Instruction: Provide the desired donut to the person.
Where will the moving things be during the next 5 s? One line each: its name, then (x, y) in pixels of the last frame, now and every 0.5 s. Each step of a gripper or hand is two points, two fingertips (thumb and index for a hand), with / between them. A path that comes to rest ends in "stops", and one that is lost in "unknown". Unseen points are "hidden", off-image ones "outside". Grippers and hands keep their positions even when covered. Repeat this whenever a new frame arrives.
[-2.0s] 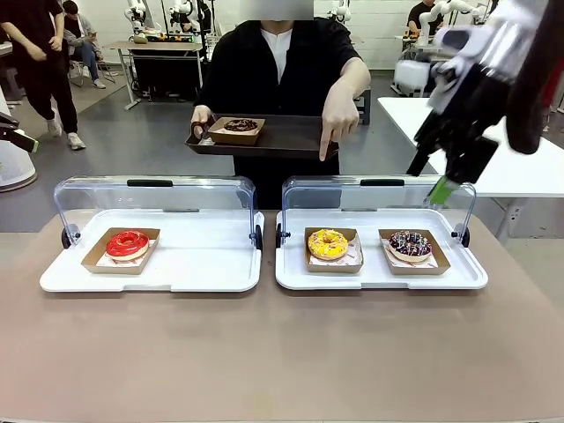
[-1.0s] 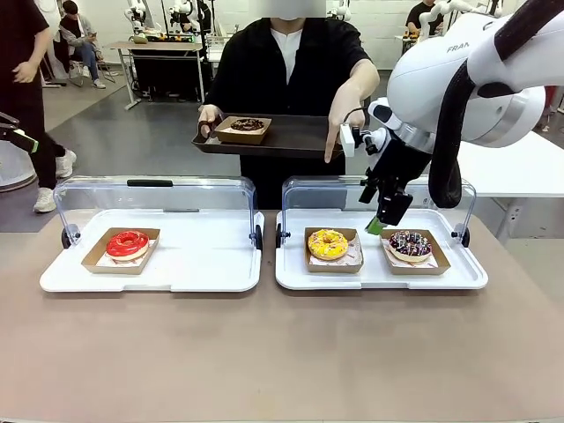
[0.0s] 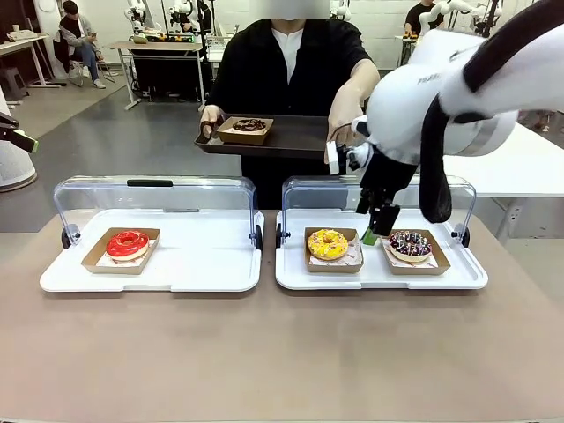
robot's right gripper: (360, 216)/(366, 244) (354, 233)/(356, 260) (351, 240)/(351, 266) (349, 240)/(350, 266) (349, 244)/(349, 270) (351, 243)/(352, 269) (354, 244)/(355, 270) (353, 246)/(354, 271) (353, 250)/(354, 273) (352, 256)/(353, 270) (353, 262)/(353, 266)

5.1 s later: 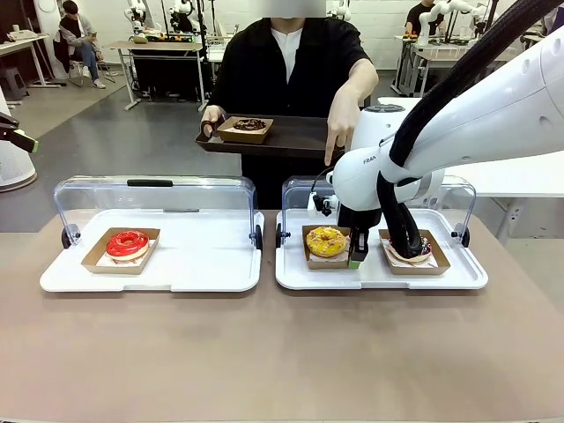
yellow donut in paper box: (330, 246) (330, 245) (331, 243) (340, 242) (343, 212) (349, 161) (345, 152) (344, 151) (344, 151) (344, 151) (332, 142)
dark serving tray: (272, 137) (272, 137) (272, 137) (273, 138) (276, 139) (276, 140) (274, 137) (271, 143) (268, 161) (268, 169) (270, 172)
chocolate donut in paper box: (246, 130) (246, 130) (246, 131) (246, 132) (248, 134) (248, 134) (246, 130) (241, 136) (236, 155) (233, 163) (234, 166)
hand on the left: (214, 120)/(209, 137) (214, 121)/(209, 137) (214, 122)/(209, 137) (214, 123)/(209, 138) (216, 124)/(211, 140) (214, 125)/(211, 140) (212, 122)/(208, 138) (203, 126)/(200, 144) (191, 140)/(188, 163) (184, 148)/(184, 171) (184, 150)/(186, 170)
hand on the right: (340, 145)/(327, 165) (340, 138)/(325, 154) (339, 131)/(323, 144) (341, 128)/(339, 143) (340, 127)/(344, 145) (337, 127)/(344, 145) (336, 124)/(343, 140) (341, 127)/(346, 147) (351, 139)/(353, 168) (356, 142)/(358, 174) (364, 148)/(361, 173)
robot's right gripper: (353, 264)/(353, 265) (352, 263)/(352, 264) (351, 256)/(351, 256) (366, 253)/(366, 253) (375, 217)/(376, 218) (377, 161)/(377, 161) (372, 155)/(372, 156) (373, 155)/(373, 155) (373, 155)/(373, 155) (373, 155)/(373, 155) (363, 147)/(363, 147)

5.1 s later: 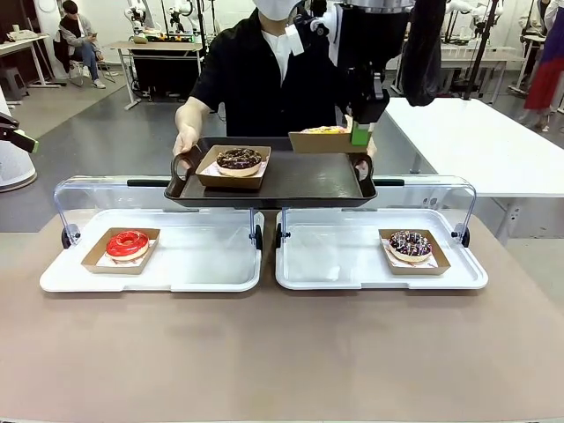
yellow donut in paper box: (330, 140) (319, 145) (316, 156) (317, 162) (317, 169) (317, 167) (316, 167) (314, 166) (315, 160) (340, 144) (380, 132)
dark serving tray: (271, 173) (270, 173) (269, 172) (269, 170) (269, 170) (269, 168) (269, 169) (267, 169) (268, 163) (296, 149) (347, 140)
chocolate donut in paper box: (234, 167) (233, 166) (232, 165) (232, 164) (232, 164) (233, 162) (231, 163) (229, 163) (232, 156) (263, 143) (322, 136)
hand on the left: (184, 151)/(187, 169) (183, 151)/(186, 169) (182, 150)/(185, 168) (182, 150)/(185, 167) (183, 149)/(185, 167) (184, 147)/(186, 165) (182, 148)/(185, 166) (180, 149)/(182, 167) (181, 143)/(184, 163) (214, 140)/(212, 153) (280, 143)/(275, 146)
hand on the right: (366, 150)/(361, 173) (364, 150)/(360, 169) (363, 150)/(358, 169) (362, 150)/(358, 167) (363, 149)/(358, 167) (363, 148)/(358, 166) (361, 147)/(357, 166) (358, 146)/(355, 166) (357, 142)/(355, 161) (364, 128)/(370, 143) (377, 117)/(392, 122)
robot's right gripper: (359, 143)/(359, 144) (343, 150)/(343, 150) (341, 164)/(341, 164) (340, 162)/(342, 170) (338, 157)/(343, 171) (337, 152)/(343, 170) (335, 145)/(343, 163) (379, 95)/(390, 109) (445, 87)/(457, 102) (472, 97)/(485, 115) (484, 112)/(498, 128)

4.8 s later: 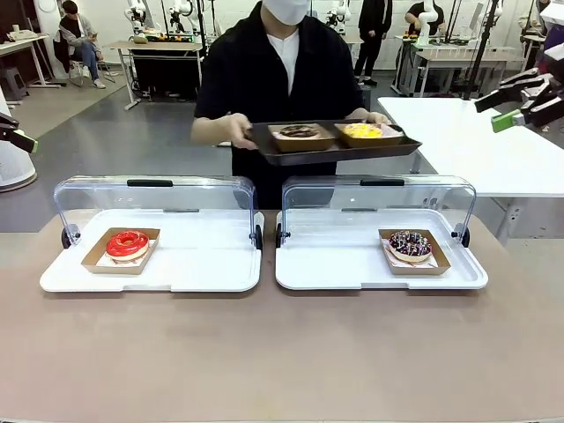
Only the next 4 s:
yellow donut in paper box: (368, 135) (397, 128) (426, 120) (453, 118) (461, 129) (473, 137) (476, 140) stops
dark serving tray: (330, 142) (373, 136) (416, 131) (457, 130) (470, 142) (481, 150) stops
chocolate donut in paper box: (300, 137) (355, 134) (409, 131) (460, 132) (477, 145) (488, 154) stops
hand on the left: (254, 145)/(246, 146) (320, 140)/(318, 145) (387, 135)/(389, 143) (450, 135)/(459, 146) (475, 150)/(486, 160) (484, 158)/(500, 174) stops
hand on the right: (372, 119)/(387, 124) (385, 114)/(400, 119) (399, 110)/(413, 114) (412, 109)/(427, 113) (421, 121)/(435, 123) (432, 128)/(447, 129) (436, 129)/(452, 130) stops
robot's right gripper: (476, 109)/(491, 126) (491, 110)/(503, 125) stops

